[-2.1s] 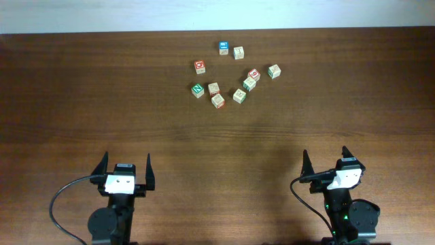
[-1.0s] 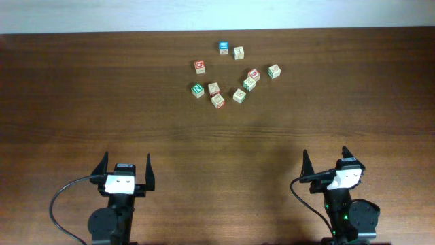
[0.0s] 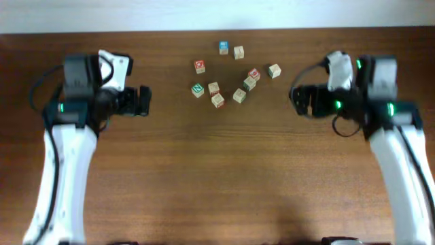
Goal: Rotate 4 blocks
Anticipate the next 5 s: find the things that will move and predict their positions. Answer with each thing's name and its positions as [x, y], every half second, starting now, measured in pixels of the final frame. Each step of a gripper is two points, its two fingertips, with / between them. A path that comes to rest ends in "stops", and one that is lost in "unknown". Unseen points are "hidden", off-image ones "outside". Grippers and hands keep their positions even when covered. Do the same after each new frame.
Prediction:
wooden block with red side: [213, 89] [213, 89] [213, 89] hidden hidden [213, 89] [214, 96] [214, 113] [213, 126] [214, 128] [216, 128]
wooden block with red side: [218, 101] [218, 101] [218, 101] [218, 101] [218, 101] hidden [225, 119] [226, 120] [230, 120] stops
wooden block with green R: [239, 96] [239, 97] [239, 98] [241, 107] [242, 114] stops
robot's left gripper: [114, 91]/[150, 96] [146, 91]/[177, 97] [130, 96]/[162, 94] [129, 96]/[163, 94] [117, 93]/[149, 85] [117, 96]/[150, 87] [117, 95]/[150, 87] [116, 96]/[149, 87] [111, 97]/[144, 88] [95, 103]/[129, 91] [95, 104]/[129, 92]
robot's right gripper: [289, 94]/[320, 90] [230, 89]/[249, 93] [237, 92]/[244, 94] [230, 109]/[247, 107] [207, 101]/[221, 93] [220, 116]/[226, 115] [206, 83]/[221, 80] [214, 103]/[220, 103] [192, 102]/[215, 99] [194, 103]/[201, 101] [188, 117]/[204, 114]

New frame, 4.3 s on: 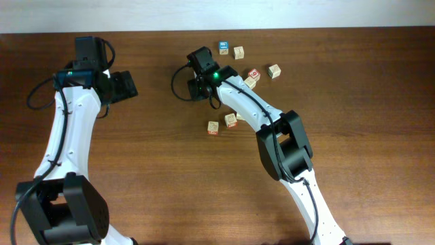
wooden block with red side: [213, 128] [215, 128] [217, 128] [219, 129] [219, 129] [219, 129] [219, 129] [219, 129] [219, 129] [220, 128] [225, 126]
wooden block with green R: [242, 114] [242, 114] [242, 114] [242, 114] [242, 114] [242, 115] [243, 121] [243, 122] [243, 122] hidden hidden
robot's left gripper: [95, 101]/[128, 89] [95, 103]/[129, 92] [107, 108]/[134, 98] [128, 109]/[154, 101] [142, 106]/[168, 99] [143, 98]/[158, 94] [143, 97]/[158, 93] [142, 97]/[159, 93] [140, 96]/[157, 92] [121, 100]/[137, 94] [121, 102]/[137, 96]
robot's right gripper: [195, 91]/[202, 88] [189, 130]/[199, 128] [207, 67]/[223, 67] [245, 84]/[260, 83] [270, 95]/[285, 95] [241, 98]/[244, 97] [243, 113]/[243, 113] [221, 107]/[223, 107] [224, 110]/[228, 109] [208, 140]/[210, 139] [214, 122]/[216, 121]

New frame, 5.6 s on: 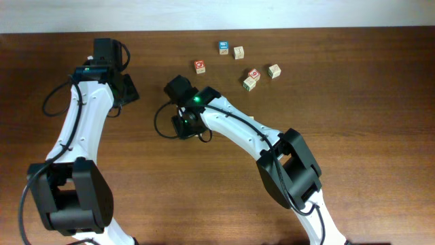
green N letter block: [197, 130] hidden hidden [226, 128] [226, 128] [225, 128] [224, 127] hidden hidden [223, 124] [215, 123]
wooden block with red side: hidden hidden [245, 125] [246, 125] [246, 125] hidden hidden hidden hidden [243, 125] [234, 126]
robot's left gripper: [111, 103]/[129, 96] [111, 104]/[129, 96] [111, 104]/[129, 96] [125, 104]/[141, 99] [164, 102]/[176, 99] [162, 102]/[170, 99] [160, 105]/[169, 102] [160, 105]/[169, 102] [160, 106]/[169, 103] [159, 109]/[167, 106] [162, 113]/[168, 111]
robot's right gripper: [184, 131]/[188, 130] [207, 124]/[211, 123] [220, 127]/[223, 126] [220, 82]/[233, 78] [266, 122]/[277, 122] [230, 141]/[237, 141] [232, 137]/[237, 137] [224, 137]/[224, 137] [229, 133]/[229, 133] [267, 123]/[267, 123] [250, 130]/[251, 130]

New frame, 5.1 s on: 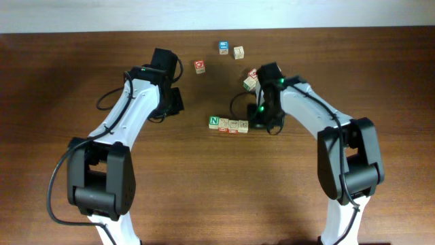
robot's left gripper: [164, 113]/[171, 111] [135, 110]/[143, 107] [134, 112]/[143, 109] [134, 112]/[143, 109] [134, 112]/[143, 109] [150, 112]/[154, 111] [188, 123]/[188, 123] [199, 124]/[199, 124] stops
robot's right gripper: [251, 126]/[254, 126] [214, 107]/[224, 106] [216, 114]/[225, 112] [224, 112]/[232, 111] [224, 115]/[232, 114] [263, 97]/[274, 99] [255, 132]/[255, 132] [244, 127]/[245, 127] stops

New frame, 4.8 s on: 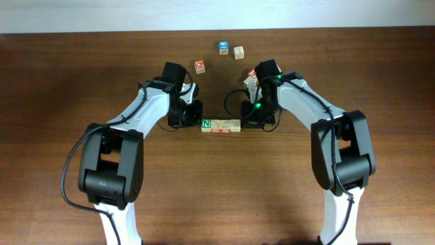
green N letter block: [206, 125] [206, 125] [206, 125] [206, 125] [204, 125] [202, 125] [198, 124] [195, 124] stops
wooden block with red side: [215, 126] [215, 126] [215, 126] [215, 126] [213, 126] [211, 124] [207, 123] [204, 122] [202, 121] stops
wooden block with red side: [226, 126] [226, 126] [226, 126] [225, 126] [223, 125] [221, 123] [216, 121] [213, 119] [209, 118] [205, 118] [203, 119]
wooden block with green R: [235, 126] [235, 126] [235, 126] [235, 126] [233, 125] [231, 121] [226, 119] [222, 117] [217, 115] [212, 114] [208, 116]
robot's left gripper: [201, 122]/[201, 122] [201, 123]/[201, 123] [201, 123]/[201, 123] [200, 123]/[200, 123] [199, 123]/[199, 123] [198, 123]/[198, 123] [194, 123]/[194, 123] [192, 123]/[192, 123] stops
robot's right gripper: [242, 126]/[242, 126] [245, 124]/[245, 124] [248, 126]/[248, 127] [240, 127]/[240, 127] [239, 127]/[239, 127] [238, 125]/[238, 125] [232, 121]/[232, 121] [228, 117]/[228, 117] [223, 115]/[223, 115] [216, 114]/[216, 114] [211, 115]/[212, 115]

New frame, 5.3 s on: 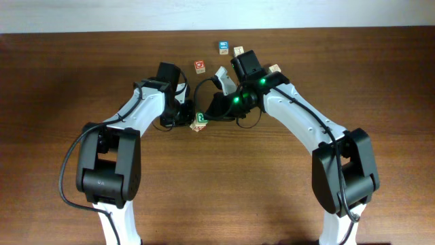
wooden block with green R: [202, 119] [200, 114] [196, 117] [193, 118] stops
robot's left gripper: [192, 122]/[192, 122] [191, 127]/[191, 127] [184, 128]/[184, 128] [172, 125]/[172, 125] [171, 125]/[171, 125] [171, 125]/[171, 125] [171, 125]/[171, 125] [138, 86]/[143, 86] [102, 125]/[143, 126] stops
robot's right gripper: [205, 118]/[205, 118] [203, 113]/[203, 113] [199, 115]/[199, 115] [196, 116]/[196, 116] [196, 112]/[197, 112] [195, 111]/[197, 111] [190, 112]/[192, 112] [267, 46]/[293, 43] [339, 121]/[384, 123] [331, 143]/[378, 151] [327, 129]/[369, 129]

